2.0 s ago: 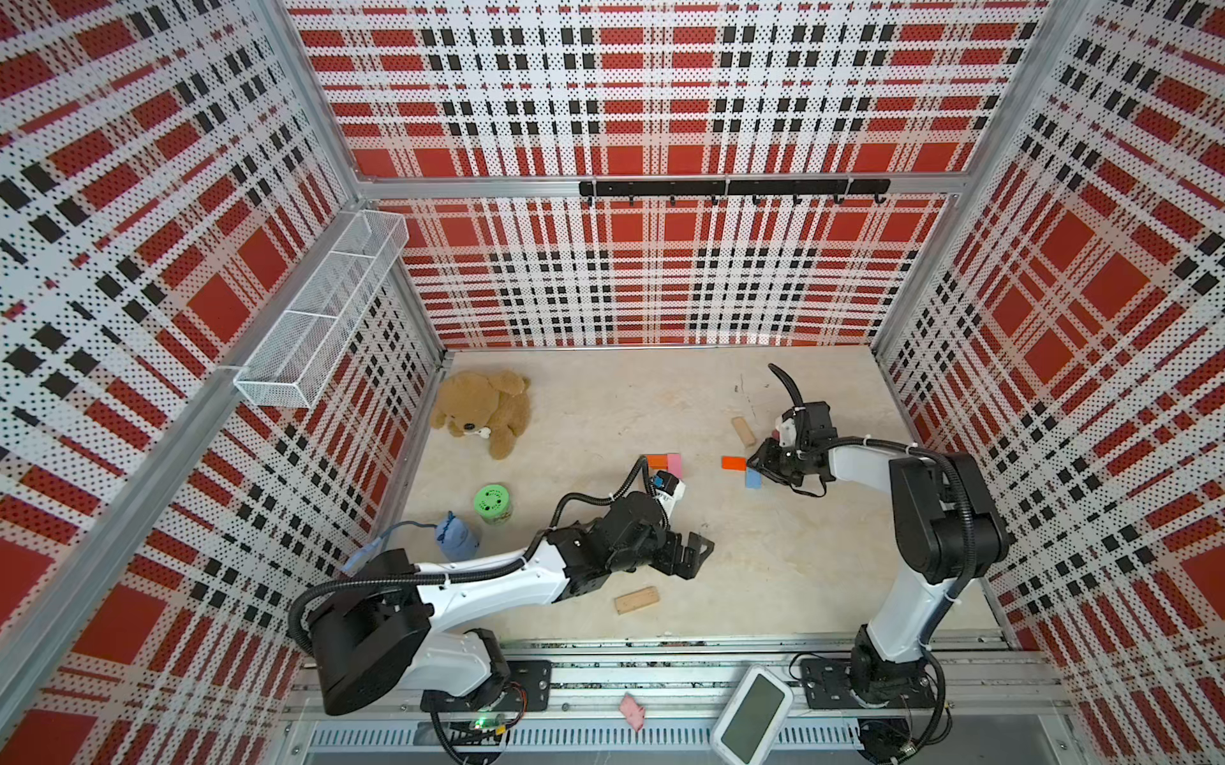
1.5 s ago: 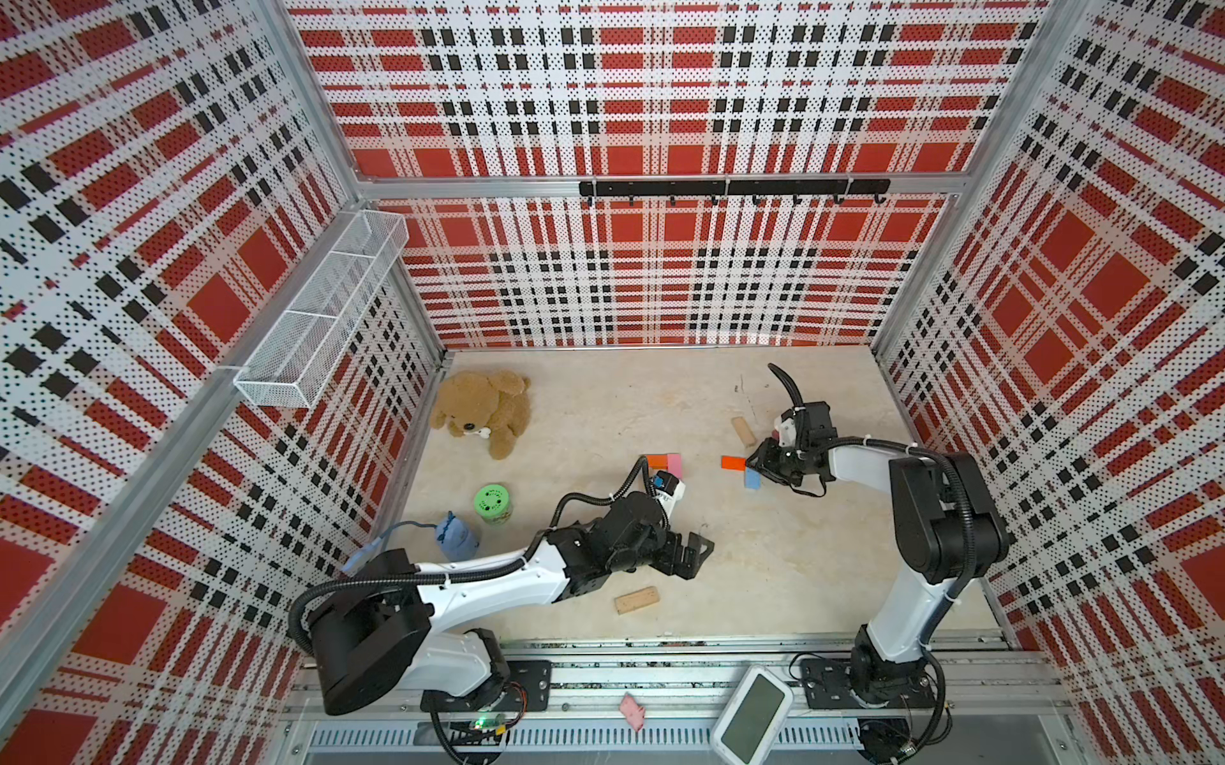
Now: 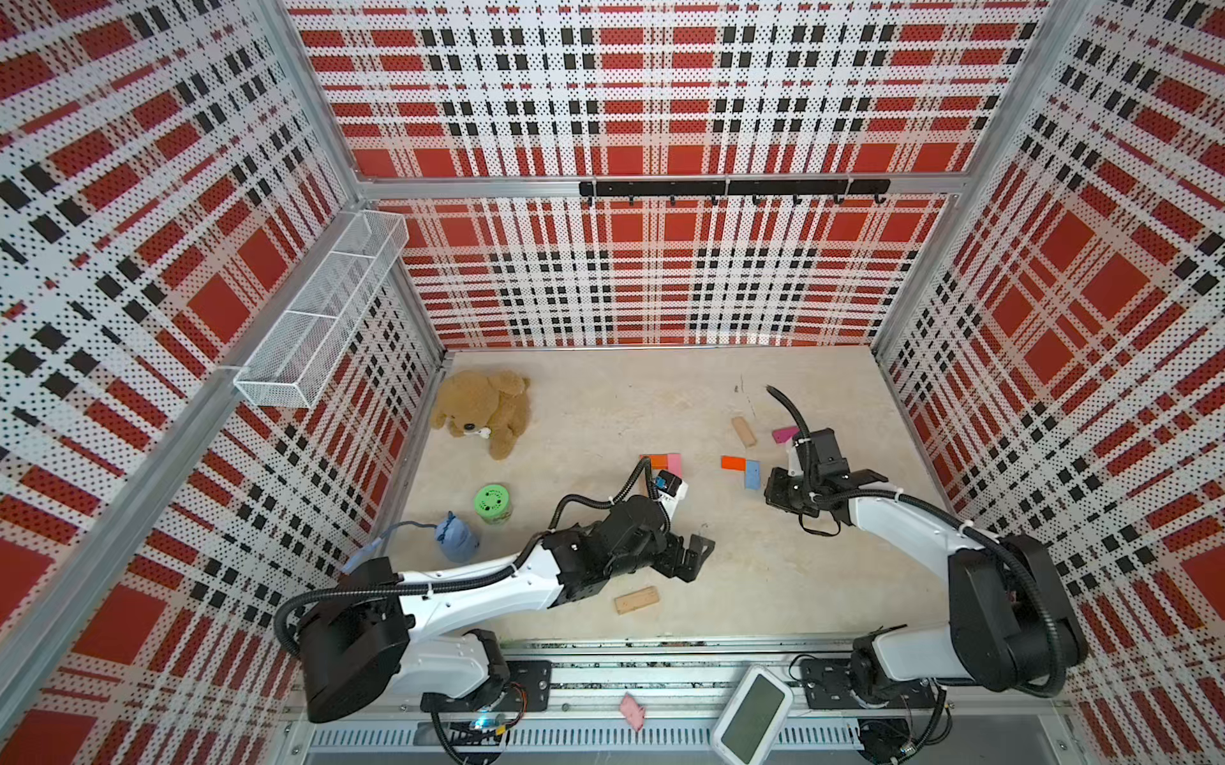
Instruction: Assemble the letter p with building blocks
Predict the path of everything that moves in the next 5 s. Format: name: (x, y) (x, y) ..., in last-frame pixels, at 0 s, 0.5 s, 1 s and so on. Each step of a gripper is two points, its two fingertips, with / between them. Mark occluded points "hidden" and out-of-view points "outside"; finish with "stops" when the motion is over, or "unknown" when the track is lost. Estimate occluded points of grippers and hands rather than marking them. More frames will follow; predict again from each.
robot's right gripper: (764, 492)/(770, 494) (758, 495)/(765, 497) (757, 488)/(763, 491) (756, 488)/(762, 490) (748, 461)/(765, 467) (730, 441)/(751, 448) stops

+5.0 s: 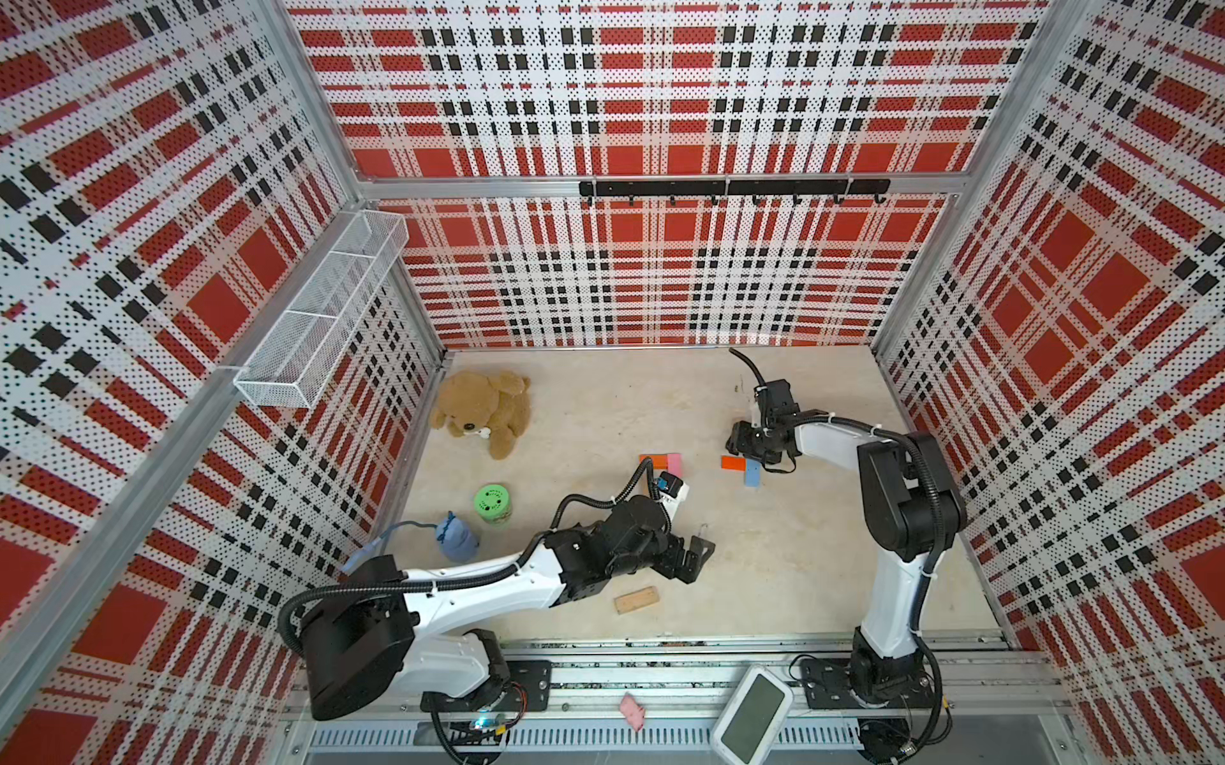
robot's right gripper: (726, 445)/(747, 452) (725, 446)/(746, 452) (725, 449)/(747, 455) (725, 450)/(747, 456) (723, 448)/(749, 456) (730, 445)/(769, 459) (722, 459)/(759, 475) (720, 457)/(757, 473) (729, 423)/(766, 430) (732, 431)/(760, 432) (735, 439)/(752, 438)

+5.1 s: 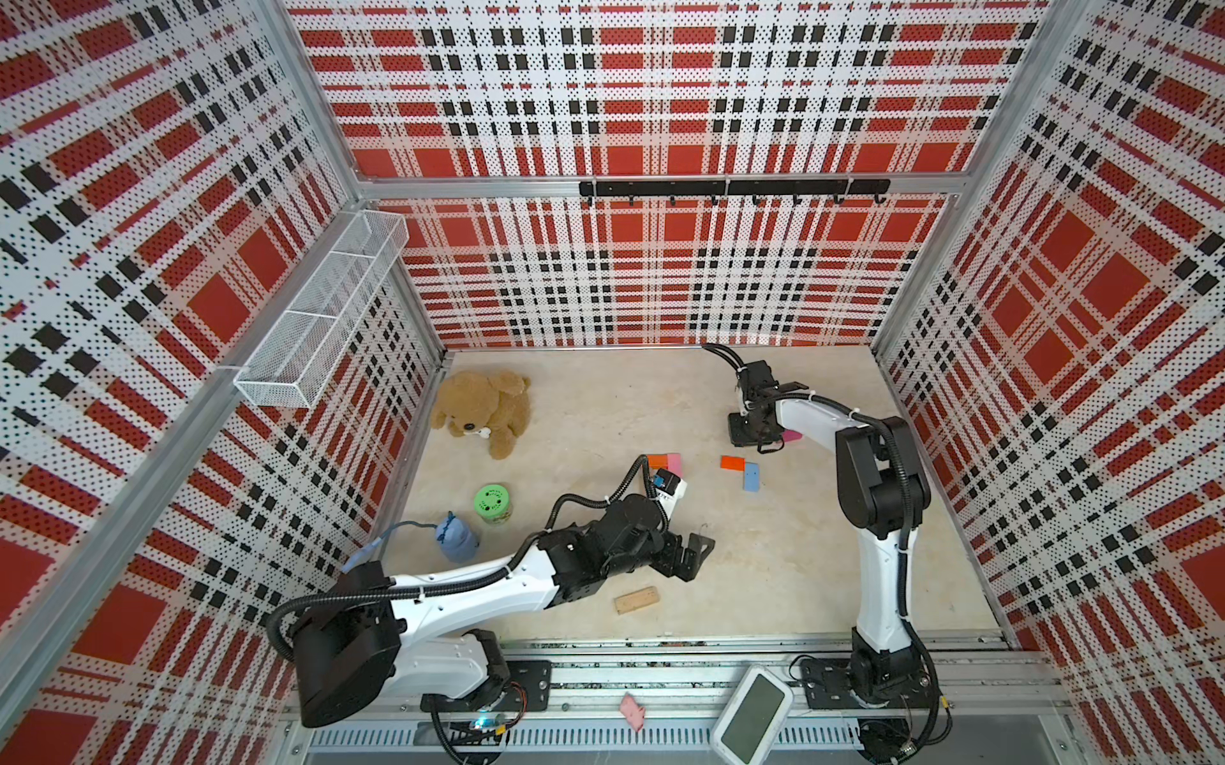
robot's left gripper: (669, 521)/(712, 544) (669, 521)/(712, 544) (667, 515)/(710, 537) (651, 509)/(696, 528) (653, 516)/(698, 534) (654, 519)/(698, 537) (682, 529)/(723, 546) (715, 530)/(733, 535) (713, 520)/(723, 522) stops
robot's right gripper: (735, 439)/(751, 438) (738, 438)/(749, 438) (724, 431)/(735, 431) (747, 500)/(759, 500) (728, 503)/(739, 504) (720, 502)/(738, 503) (720, 487)/(738, 488) (740, 488)/(748, 489) (740, 501)/(745, 502) stops

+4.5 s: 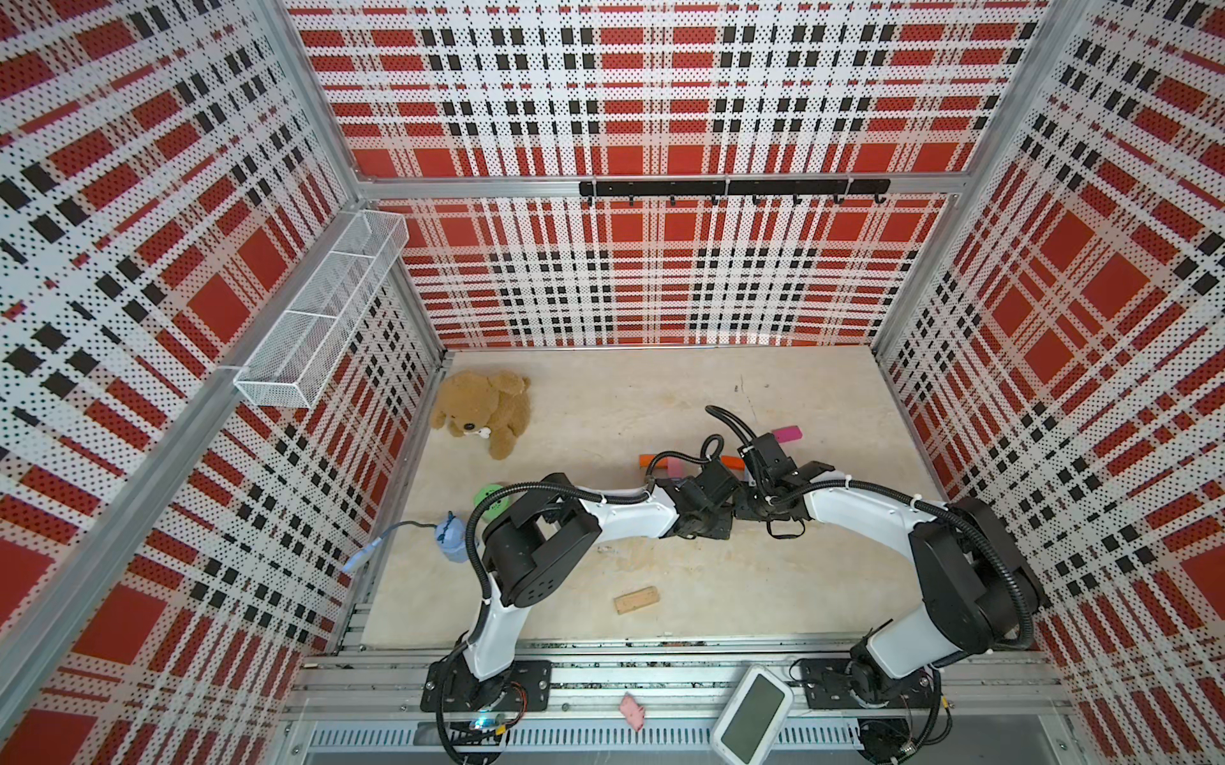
robot's left gripper: (716, 523)/(723, 524) (718, 520)/(724, 520) (693, 503)/(706, 503) (643, 481)/(679, 477) (630, 483)/(666, 479) (631, 487)/(668, 483) (652, 497)/(685, 495) (697, 480)/(705, 479) (704, 479)/(708, 479) stops
robot's right gripper: (740, 507)/(745, 508) (734, 507)/(739, 507) (726, 500)/(739, 502) (719, 511)/(735, 512) (721, 507)/(732, 508) (720, 501)/(731, 502) (717, 497)/(734, 500) (730, 499)/(731, 499) (732, 513)/(733, 513) stops

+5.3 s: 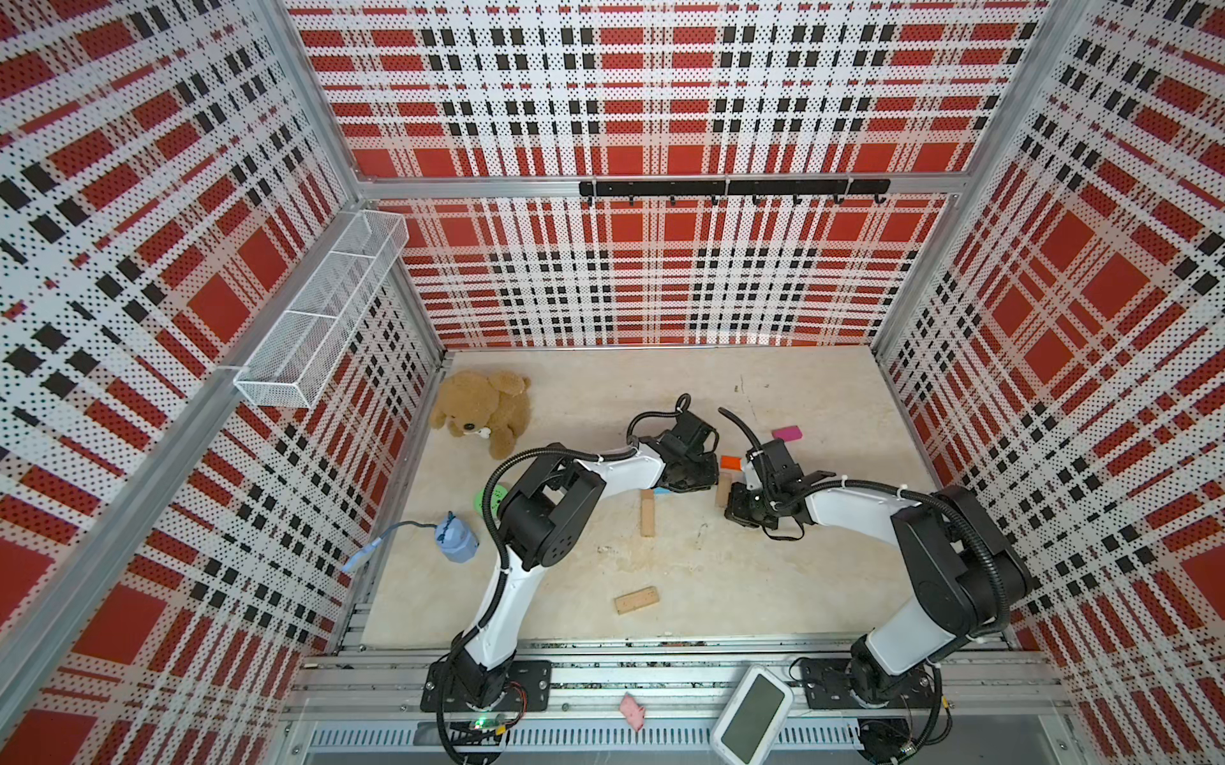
robot's left gripper: (712, 481)/(716, 480) (713, 481)/(716, 480) (714, 481)/(717, 480) (715, 482)/(719, 482) (712, 486)/(715, 485) (709, 492)/(713, 491) (713, 496)/(717, 495) (713, 488)/(717, 488) (715, 524)/(719, 524) (720, 518)/(724, 518) (721, 514)/(725, 514)
robot's right gripper: (725, 513)/(726, 514) (721, 509)/(722, 509) (722, 508)/(723, 509) (725, 508)/(726, 509) (728, 508)/(731, 510) (735, 495)/(742, 498) (739, 493)/(748, 496) (740, 492)/(753, 495) (747, 482)/(766, 487) stops

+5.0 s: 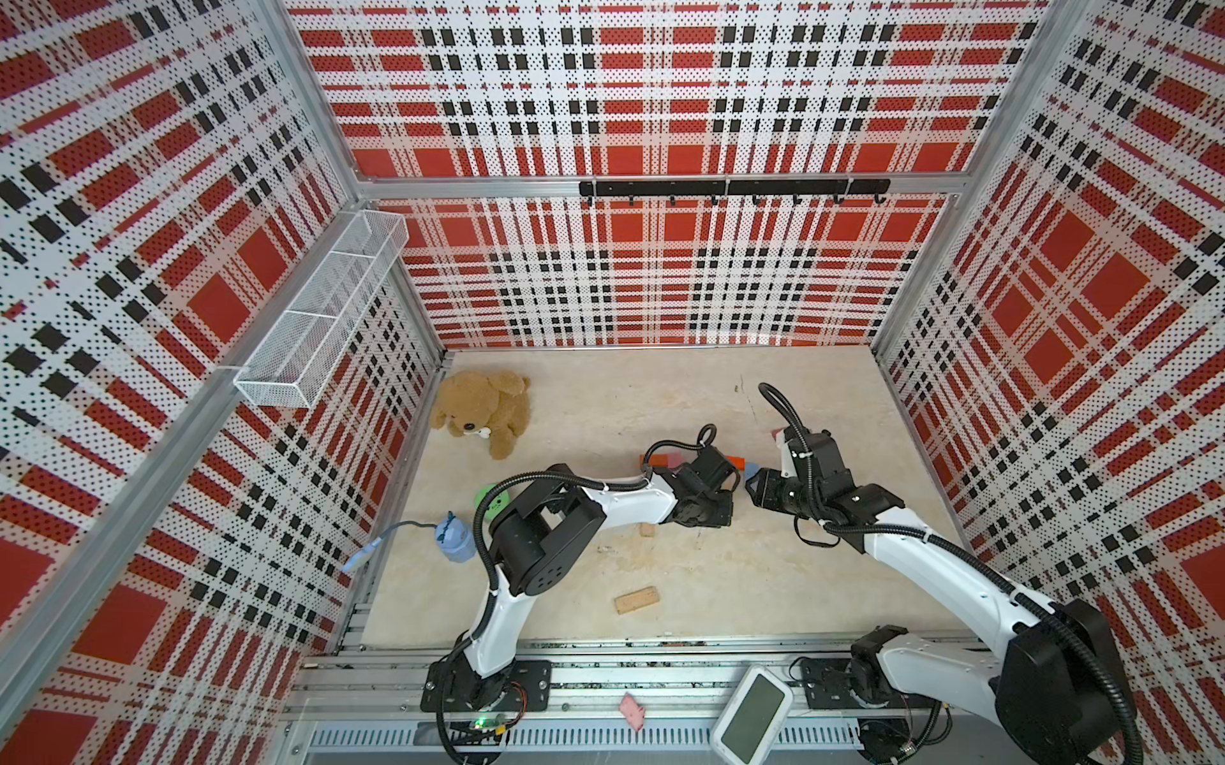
robot's left gripper: (721, 514)/(725, 514) (723, 512)/(727, 512) (725, 511)/(728, 511) (718, 512)/(722, 512) (717, 510)/(721, 510) (719, 509)/(723, 509) (722, 508)/(726, 508) (722, 508)/(726, 508) (723, 506)/(727, 506) (727, 533)/(732, 533) (658, 509)/(700, 518)
robot's right gripper: (747, 483)/(766, 488) (747, 483)/(766, 488) (747, 484)/(766, 488) (747, 484)/(766, 488) (747, 484)/(765, 488) (747, 484)/(765, 488) (747, 484)/(765, 488) (747, 484)/(765, 488) (746, 484)/(765, 489) (748, 484)/(769, 489) (759, 446)/(805, 457)

